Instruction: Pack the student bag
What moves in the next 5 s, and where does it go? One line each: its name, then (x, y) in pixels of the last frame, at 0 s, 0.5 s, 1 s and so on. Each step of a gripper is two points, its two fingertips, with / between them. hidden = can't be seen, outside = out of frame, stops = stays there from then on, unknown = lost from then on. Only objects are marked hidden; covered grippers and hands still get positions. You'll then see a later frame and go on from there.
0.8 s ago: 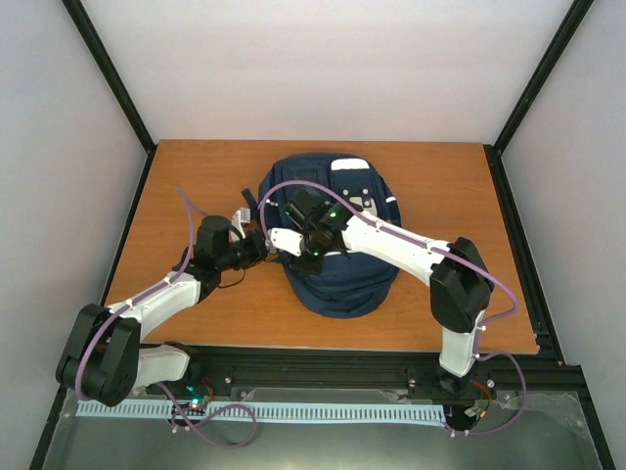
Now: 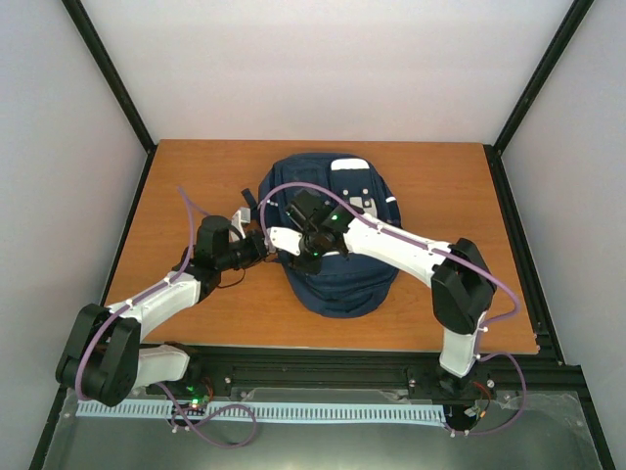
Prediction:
navy blue backpack: (331, 233) (330, 234) (332, 236) (346, 243) (352, 245) (352, 245) (352, 245) (351, 245) (352, 244) (352, 244) (347, 247)
robot's left gripper: (278, 239)/(280, 238) (277, 241)/(279, 240) (281, 247)/(283, 246) (306, 278)/(308, 277) (301, 281)/(315, 279) (321, 274)/(333, 272) (337, 282)/(349, 279) (342, 282)/(352, 279) (349, 280)/(351, 280) (346, 278)/(348, 277) (335, 282)/(337, 282)
robot's right gripper: (291, 268)/(293, 258) (296, 273)/(296, 272) (317, 289)/(317, 288) (357, 305)/(356, 298) (400, 303)/(401, 287) (384, 300)/(387, 290) (380, 311)/(384, 300) (379, 304)/(379, 303) (385, 300)/(385, 300) (398, 292)/(398, 292) (415, 281)/(415, 281)

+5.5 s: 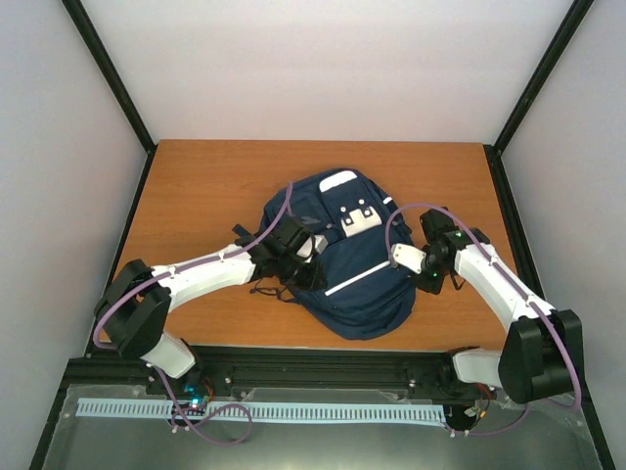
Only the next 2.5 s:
robot's left gripper: (324, 285)/(325, 286) (317, 288)/(319, 288) (315, 287)/(317, 288) (269, 238)/(304, 246) (188, 202)/(232, 197) (170, 221)/(213, 211)
robot's right gripper: (418, 280)/(419, 279) (419, 265)/(419, 264) (410, 255)/(411, 253) (420, 222)/(440, 206) (429, 190)/(467, 182) (430, 198)/(469, 192)

